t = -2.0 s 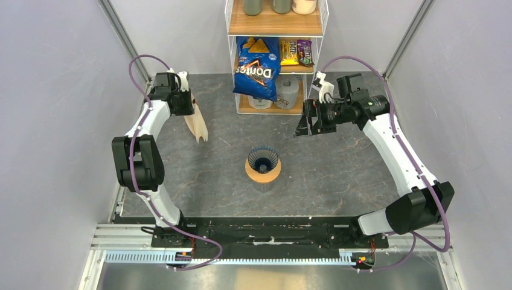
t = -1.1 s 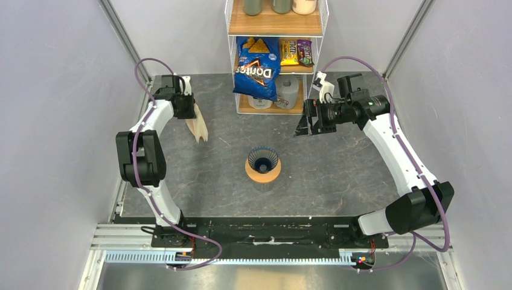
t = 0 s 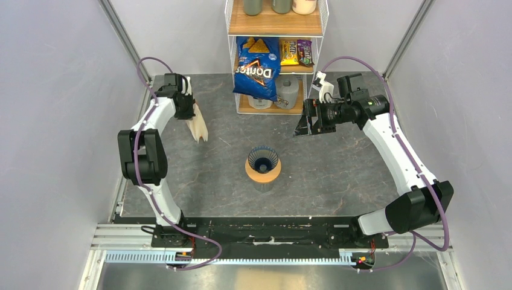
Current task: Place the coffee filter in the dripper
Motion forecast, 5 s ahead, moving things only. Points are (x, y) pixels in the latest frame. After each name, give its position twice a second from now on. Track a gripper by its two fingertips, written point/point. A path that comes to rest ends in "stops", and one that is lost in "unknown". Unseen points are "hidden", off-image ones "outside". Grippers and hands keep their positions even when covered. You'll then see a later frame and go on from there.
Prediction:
white paper coffee filter: (197, 121) (207, 108) (218, 95) (228, 98) (237, 102) (245, 105) (244, 101) stops
robot's left gripper: (192, 118)/(192, 118) (188, 112)/(188, 112) (215, 90)/(215, 90) (237, 115)/(237, 115) (241, 121)/(241, 121) (244, 101)/(244, 101) stops
robot's right gripper: (293, 135)/(309, 133) (294, 133)/(308, 130) (273, 113)/(290, 103) (270, 131)/(278, 105) (268, 141)/(276, 115) (243, 123)/(259, 103) (242, 112)/(258, 96) (244, 106)/(257, 93) (249, 99)/(262, 87) (243, 111)/(260, 92) (245, 109)/(260, 92)

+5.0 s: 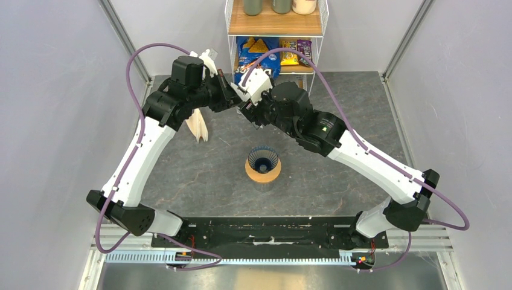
white paper coffee filter: (244, 101) (247, 103) (246, 100) (244, 97) (244, 100) (242, 108) (243, 117) (246, 124) (246, 126) stops
robot's left gripper: (245, 100)/(245, 100) (245, 100)/(245, 100) (243, 100)/(244, 99) (238, 97)/(243, 95) (241, 101)/(244, 100) (244, 105)/(244, 105) (254, 117)/(254, 117) (256, 122)/(256, 122) (257, 127)/(257, 127) (258, 131)/(258, 131) (258, 132)/(259, 132)
robot's right gripper: (246, 108)/(260, 92) (255, 100)/(261, 94) (253, 95)/(253, 95) (252, 96)/(252, 96) (251, 94)/(251, 94) (262, 111)/(283, 95) (271, 147)/(279, 120) (264, 144)/(270, 120) (260, 138)/(263, 122) (261, 137)/(262, 130) (262, 137)/(262, 133)

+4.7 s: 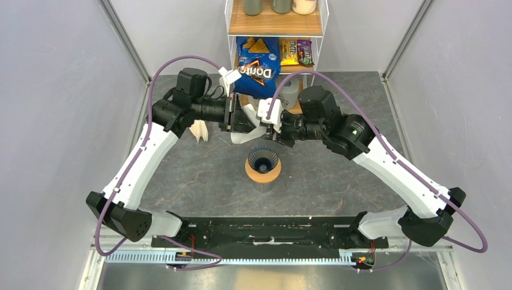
white paper coffee filter: (248, 127) (250, 127) (250, 129) (251, 134) (251, 141) (251, 147) (252, 147) (255, 143) (258, 138) (260, 134) (261, 135)
robot's left gripper: (257, 131)/(259, 131) (258, 132)/(258, 132) (256, 133)/(259, 134) (254, 131)/(257, 135) (254, 131)/(256, 136) (259, 141)/(259, 146) (259, 139)/(260, 149) (259, 137)/(261, 149) (224, 105)/(230, 125) (256, 138)/(257, 160) (264, 148)/(265, 155)
robot's right gripper: (262, 136)/(263, 133) (262, 138)/(262, 134) (264, 140)/(264, 140) (265, 146)/(265, 146) (265, 153)/(265, 153) (265, 156)/(265, 156) (266, 157)/(266, 157) (267, 155)/(267, 155) stops

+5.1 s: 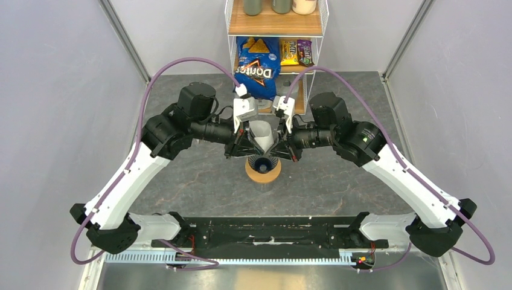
white paper coffee filter: (261, 135) (261, 135) (262, 134) (264, 133) (263, 132) (263, 132) (263, 133) (260, 135) (260, 140) (261, 147) (261, 154)
robot's left gripper: (264, 151)/(264, 152) (263, 147)/(263, 147) (264, 147)/(264, 147) (264, 143)/(265, 147) (267, 145)/(268, 153) (269, 149)/(269, 149) (268, 150)/(268, 150) (267, 151)/(267, 151) (267, 151)/(267, 151) (244, 124)/(248, 140) (240, 125)/(243, 147)
robot's right gripper: (266, 153)/(266, 153) (271, 162)/(274, 153) (272, 157)/(272, 157) (272, 159)/(272, 159) (270, 157)/(270, 157) (269, 157)/(269, 157) (269, 158)/(269, 158) (268, 164)/(271, 150) (266, 157)/(266, 156) (273, 159)/(273, 159) (276, 166)/(276, 166)

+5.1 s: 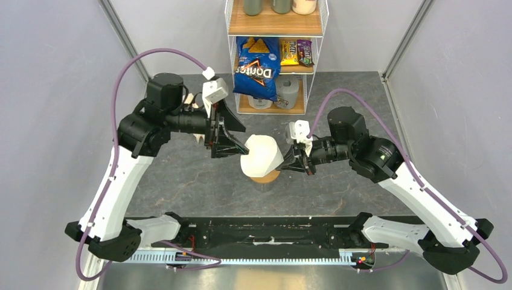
robot's left gripper: (247, 130)/(249, 150) (266, 155)/(266, 157) (263, 150)/(263, 150) (262, 150)/(262, 150) (257, 150)/(265, 157) (239, 136)/(246, 141) (246, 150)/(250, 152) (250, 151)/(250, 151) (244, 146)/(250, 148) (246, 152)/(248, 152) (250, 155)/(251, 155)
robot's right gripper: (275, 167)/(275, 167) (272, 168)/(272, 168) (283, 175)/(286, 150) (292, 162)/(305, 143) (291, 156)/(305, 139) (283, 157)/(295, 142) (277, 155)/(284, 144) (273, 151)/(276, 146) (272, 153)/(275, 149) (269, 156)/(272, 153) (268, 160)/(270, 156)

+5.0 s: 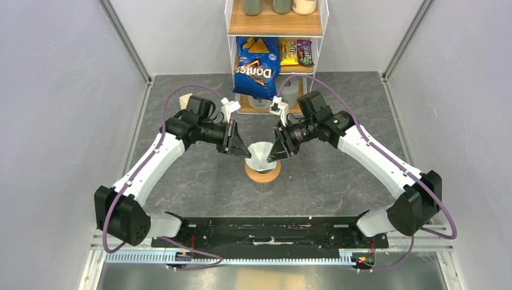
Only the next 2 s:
robot's left gripper: (250, 155)/(251, 155) (250, 158)/(251, 158) (247, 150)/(253, 151) (224, 114)/(237, 121) (189, 126)/(207, 126)
robot's right gripper: (268, 160)/(270, 156) (269, 162)/(271, 159) (264, 160)/(267, 153) (275, 138)/(287, 123) (319, 134)/(340, 130)

